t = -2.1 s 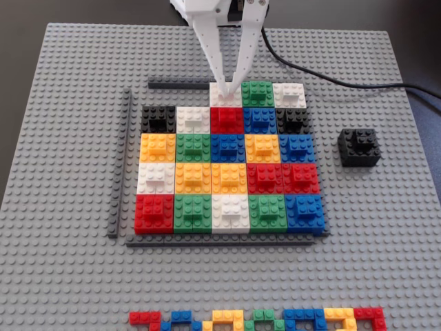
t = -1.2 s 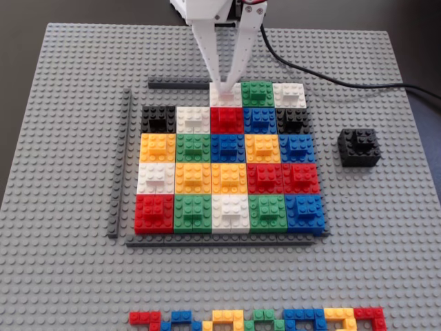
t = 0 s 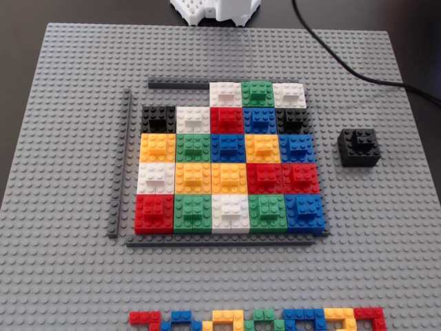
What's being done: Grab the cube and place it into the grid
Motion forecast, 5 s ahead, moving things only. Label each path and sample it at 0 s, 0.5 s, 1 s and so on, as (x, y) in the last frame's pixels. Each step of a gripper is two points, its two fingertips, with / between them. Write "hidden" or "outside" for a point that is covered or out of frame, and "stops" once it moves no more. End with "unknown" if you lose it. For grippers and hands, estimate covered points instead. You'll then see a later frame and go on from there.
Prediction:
black lego cube: (359, 148) (359, 148) (359, 148) (359, 148) (359, 148) (359, 147) (360, 147) (358, 146) (355, 144) (368, 113) (333, 53)
white robot gripper: outside (341, 35)/(346, 32) (362, 110)/(370, 108) (359, 124)/(380, 123) (350, 131)/(401, 132) (352, 136)/(401, 137) (356, 137)/(394, 137) (354, 136)/(385, 136) (351, 134)/(376, 134) (360, 101)/(385, 100) (322, 37)/(349, 34)

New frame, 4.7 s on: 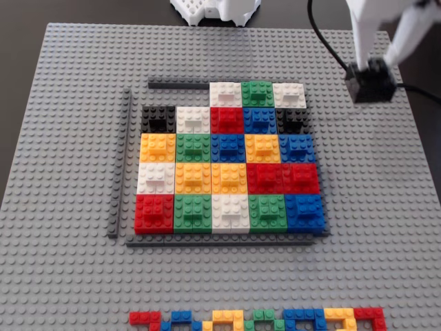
black lego cube: (371, 81) (308, 34) (233, 24) (192, 53) (184, 76) (185, 89) (191, 93) (194, 95) stops
white robot gripper: (362, 68)/(388, 66) (296, 16)/(322, 14) (221, 3)/(247, 3) (181, 38)/(205, 39) (173, 62)/(196, 63) (174, 77)/(196, 78) (179, 83)/(202, 84) (182, 88)/(205, 89) (183, 88)/(208, 89) (187, 82)/(214, 82) (191, 76)/(220, 76)

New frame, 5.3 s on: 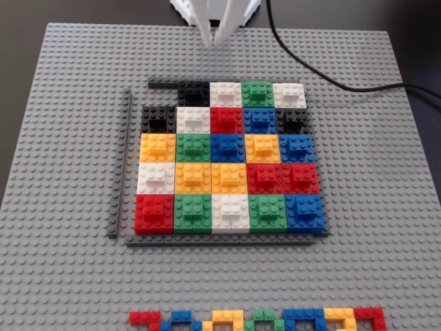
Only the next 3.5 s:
white robot gripper: (208, 46)/(216, 45) outside outside (225, 46)/(230, 44) (222, 77)/(227, 76) (221, 92)/(227, 91) (223, 95)/(228, 95) (223, 95)/(228, 95)

